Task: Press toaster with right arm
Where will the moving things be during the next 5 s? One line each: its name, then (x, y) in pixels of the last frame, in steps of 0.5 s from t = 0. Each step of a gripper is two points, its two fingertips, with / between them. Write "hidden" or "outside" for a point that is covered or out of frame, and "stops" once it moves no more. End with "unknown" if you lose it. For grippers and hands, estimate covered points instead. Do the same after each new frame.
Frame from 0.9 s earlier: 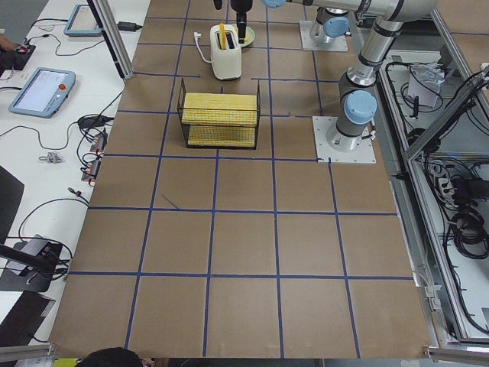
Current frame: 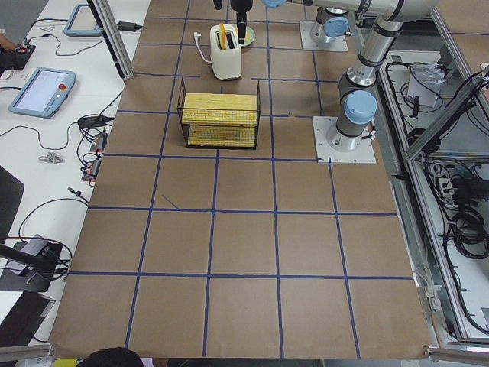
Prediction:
left gripper: (217, 9)/(220, 9) (217, 9)/(220, 9) (217, 9)/(220, 9) (217, 10)/(220, 10) (217, 15)/(219, 15) (216, 19)/(219, 19) (217, 25)/(219, 25) (219, 32)/(222, 32) stops

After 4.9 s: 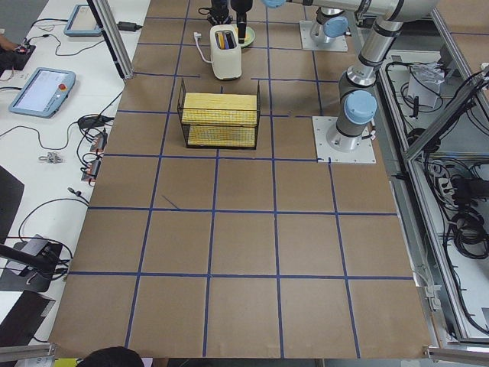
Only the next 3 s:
left gripper: (219, 35)/(221, 35) (218, 23)/(220, 23) (217, 11)/(220, 11) stops

